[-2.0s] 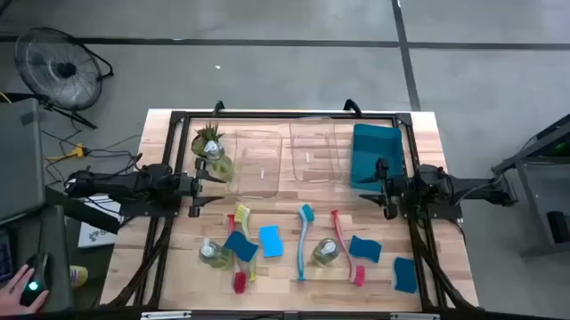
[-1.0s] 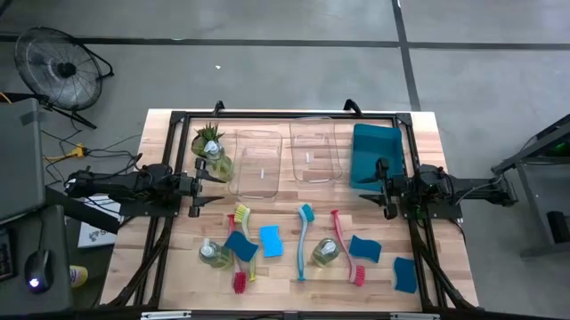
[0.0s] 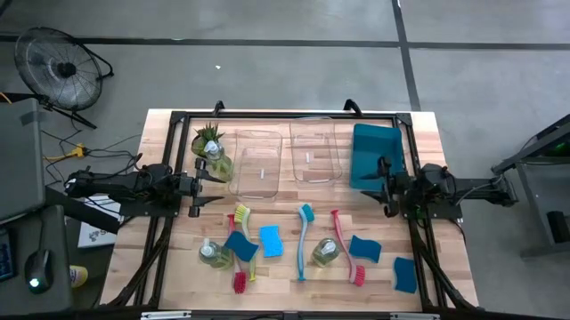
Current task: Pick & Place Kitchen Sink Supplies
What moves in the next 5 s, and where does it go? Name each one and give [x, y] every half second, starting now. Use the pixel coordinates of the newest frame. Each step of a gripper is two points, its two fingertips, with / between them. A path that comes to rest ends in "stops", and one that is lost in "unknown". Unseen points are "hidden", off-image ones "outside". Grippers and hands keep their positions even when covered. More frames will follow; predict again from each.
robot's right gripper: [361, 190]/[360, 177] [368, 158]/[372, 148] [358, 181]/[358, 169] [352, 199]/[350, 187] [352, 216]/[349, 205] [351, 234]/[347, 222] [349, 247]/[345, 235] [348, 254]/[345, 241] [342, 260]/[340, 247] [334, 261]/[333, 248] [335, 262]/[334, 247]

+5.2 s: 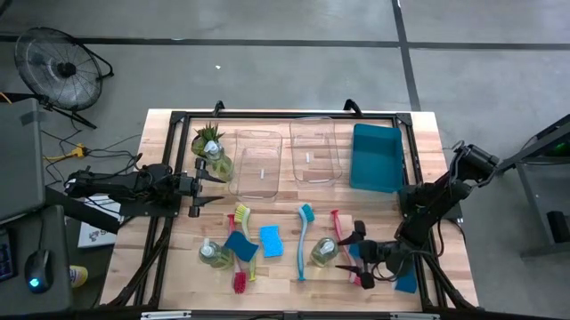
clear soap dispenser bottle: [323, 252] [322, 254] [320, 255] [319, 256] [318, 257] [317, 254] [314, 248] [321, 231] [328, 213] [341, 185] [356, 152]
robot's right gripper: [335, 268]/[333, 248] [331, 268]/[329, 246] [325, 266]/[323, 244] [320, 272]/[317, 250] [311, 273]/[309, 251] [303, 262]/[303, 242] [302, 252]/[303, 241] [303, 245]/[305, 234] [311, 222]/[314, 211] [329, 176]/[336, 167] [346, 144]/[355, 137]

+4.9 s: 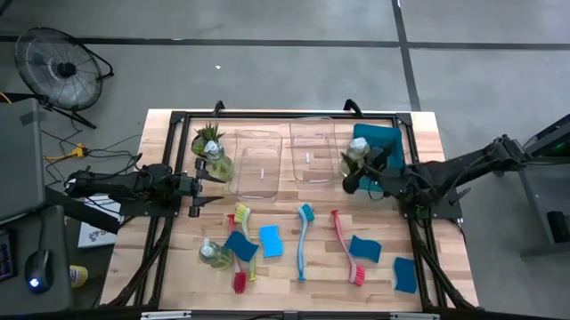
clear soap dispenser bottle: [354, 156] [364, 136] [371, 133] [376, 133] [375, 132] [370, 132] stops
robot's right gripper: [342, 150]/[351, 142] [357, 134]/[367, 129] [367, 127]/[377, 124] [367, 120]/[377, 118] [368, 117]/[377, 115] [359, 121]/[367, 117] [358, 122]/[366, 118] [356, 124]/[366, 119] [354, 125]/[366, 119] [358, 123]/[370, 117] [363, 126]/[376, 120]

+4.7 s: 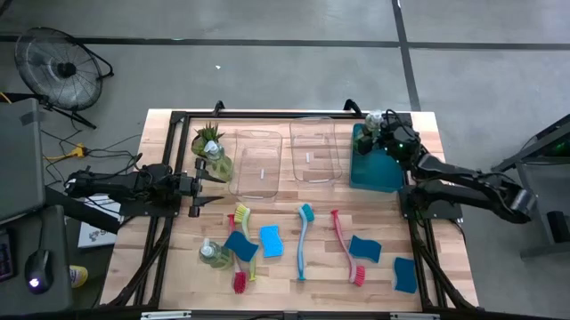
robot's right gripper: [361, 124]/[373, 117] [363, 126]/[376, 119] [362, 130]/[374, 122] [360, 132]/[373, 122] [358, 134]/[372, 124] [358, 134]/[372, 124] [361, 133]/[376, 124] [357, 138]/[374, 126] [361, 135]/[378, 123] [371, 136]/[386, 122] [377, 147]/[387, 130]

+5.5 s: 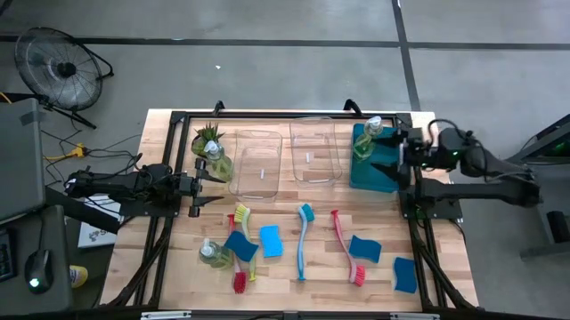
robot's left gripper: [226, 185]/[225, 198] [226, 185]/[225, 198] [226, 185]/[225, 198] [226, 182]/[225, 195] [226, 179]/[226, 192] [216, 176]/[215, 190] [204, 153]/[208, 167] [196, 133]/[205, 153] [197, 138]/[204, 159] [198, 142]/[204, 162] [194, 141]/[201, 161]
robot's right gripper: [366, 164]/[367, 142] [347, 182]/[349, 157] [346, 182]/[349, 157] [346, 182]/[349, 158] [355, 179]/[359, 156] stops

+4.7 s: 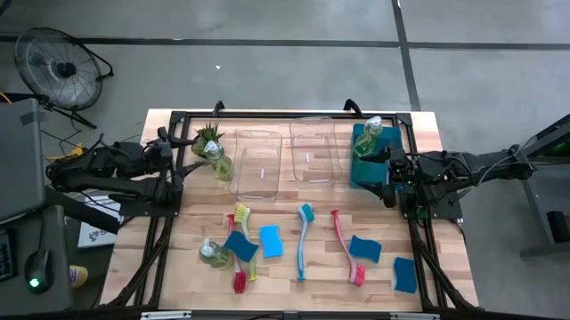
robot's left gripper: [198, 142]/[204, 162] [192, 140]/[199, 160] [204, 144]/[210, 163] [201, 134]/[208, 155] [222, 129]/[229, 152] [229, 105]/[232, 126] [211, 110]/[213, 130] [207, 123]/[208, 141] [206, 128]/[207, 145] [206, 129]/[205, 148] [204, 133]/[205, 154]

